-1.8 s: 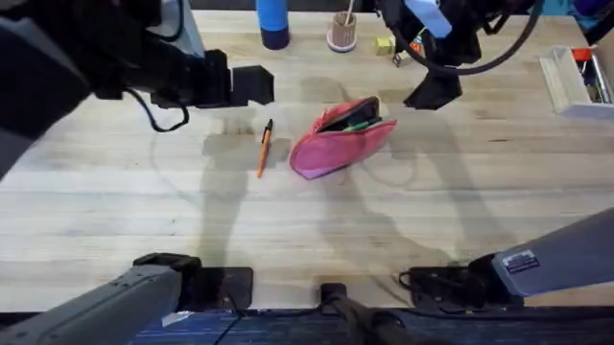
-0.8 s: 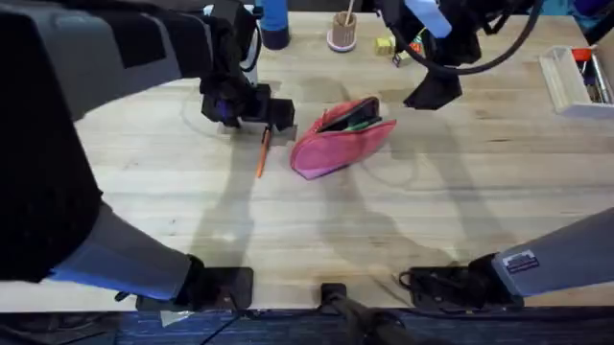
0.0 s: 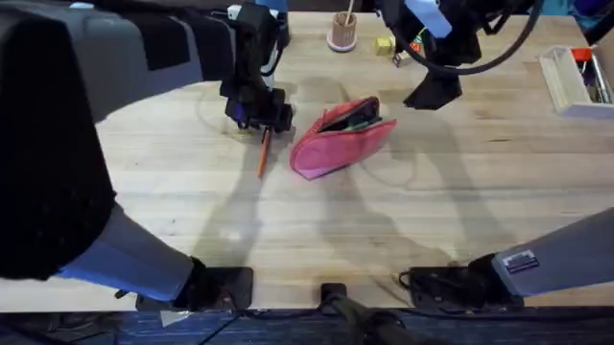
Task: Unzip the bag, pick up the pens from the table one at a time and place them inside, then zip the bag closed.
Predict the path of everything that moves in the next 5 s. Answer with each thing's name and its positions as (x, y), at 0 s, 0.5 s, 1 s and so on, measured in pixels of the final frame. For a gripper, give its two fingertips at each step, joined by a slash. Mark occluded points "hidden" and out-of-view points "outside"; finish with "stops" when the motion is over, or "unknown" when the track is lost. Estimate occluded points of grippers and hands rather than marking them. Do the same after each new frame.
orange pen: (265, 149) (259, 146) (254, 139) (270, 99) (320, 81) (356, 87) (349, 107) (334, 127) hidden hidden hidden
robot's left gripper: (261, 126)/(276, 128) (270, 126)/(270, 126) (267, 117)/(267, 117) (283, 70)/(284, 70) (346, 47)/(346, 47) (381, 53)/(381, 53) (377, 68)/(377, 69) (354, 109)/(354, 109) (338, 122)/(346, 128) (324, 113)/(359, 139) (324, 104)/(361, 132)
robot's right gripper: (403, 99)/(396, 52) (403, 99)/(396, 52) (404, 99)/(397, 52) (432, 92)/(436, 46) (461, 88)/(474, 46) (462, 87)/(476, 46) (462, 87)/(476, 46) (462, 87)/(476, 45) (462, 86)/(476, 45) (462, 86)/(476, 45) (456, 85)/(468, 43)

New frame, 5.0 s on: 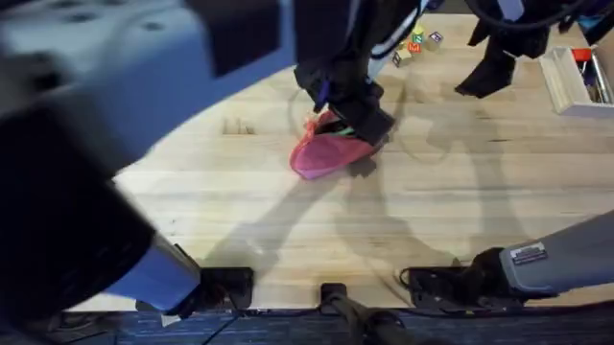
robot's left gripper: (324, 104)/(361, 132) (297, 66)/(337, 104) (263, 68)/(300, 110) (240, 106)/(267, 142) (219, 76)/(245, 107) (229, 95)/(248, 136) (240, 103)/(253, 151) stops
robot's right gripper: (456, 85)/(468, 43) (424, 86)/(431, 43) (404, 89)/(406, 40) (390, 94)/(388, 45) (377, 98)/(373, 47) (356, 90)/(361, 40) (351, 99)/(372, 63) (345, 97)/(371, 65) (319, 116)/(346, 82) (298, 119)/(329, 87) (288, 123)/(320, 100)

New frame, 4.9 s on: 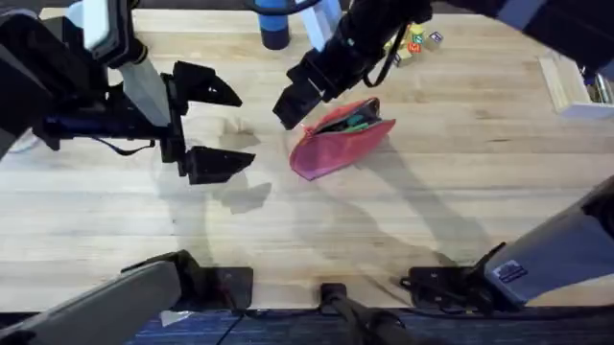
robot's left gripper: (241, 104)/(253, 152) (241, 104)/(253, 152) (241, 104)/(253, 152) (241, 104)/(253, 152) (241, 104)/(253, 152) (241, 104)/(253, 152) (241, 104)/(253, 152) (242, 104)/(253, 152) (247, 105)/(258, 151) (285, 111)/(288, 151) (298, 117)/(302, 144)
robot's right gripper: (288, 121)/(321, 97) (288, 135)/(319, 113) (296, 139)/(319, 123) (305, 130)/(313, 125) (309, 128)/(309, 128) (304, 110)/(304, 110) (311, 104)/(311, 104) (316, 92)/(316, 92) (323, 92)/(323, 92) stops

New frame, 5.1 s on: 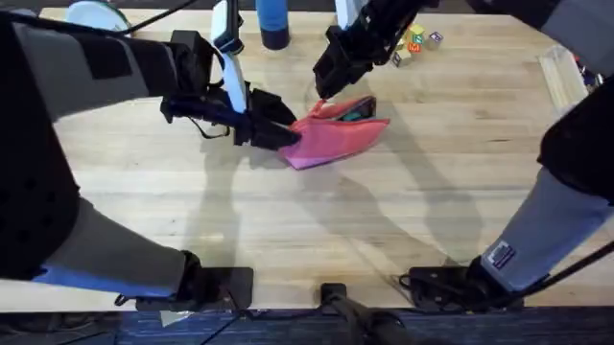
robot's right gripper: (323, 91)/(323, 91) (330, 94)/(330, 94) (386, 80)/(386, 80) (394, 80)/(403, 81) (371, 77)/(397, 90) (369, 73)/(393, 86) (351, 79)/(375, 92) (339, 111)/(362, 120) (320, 113)/(343, 122) (320, 101)/(340, 117) (328, 83)/(345, 104)

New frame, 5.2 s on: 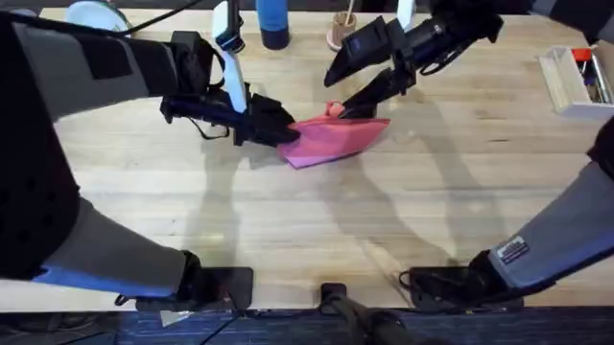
robot's right gripper: (328, 80)/(345, 101) (325, 62)/(339, 88) (325, 54)/(355, 57) (324, 49)/(365, 43) (314, 51)/(356, 40) (315, 53)/(358, 43) (319, 63)/(361, 52) (318, 79)/(359, 68) (316, 97)/(355, 87) (314, 109)/(351, 98) (313, 114)/(344, 104)

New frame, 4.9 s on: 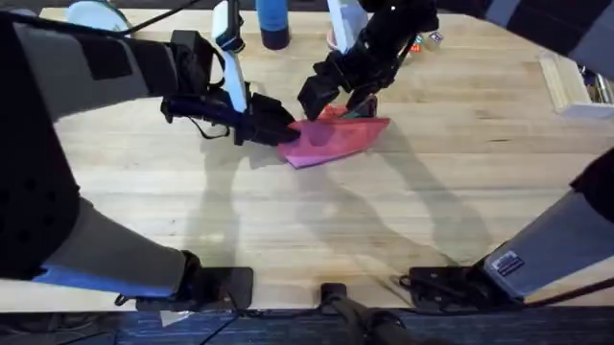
robot's right gripper: (312, 115)/(345, 104) (317, 118)/(337, 112) (321, 117)/(331, 114) (318, 116)/(331, 112) (319, 116)/(331, 115) (328, 104)/(341, 107) (321, 111)/(337, 113) (325, 118)/(328, 118) (331, 115)/(332, 115) (333, 106)/(334, 106) (353, 100)/(354, 100)

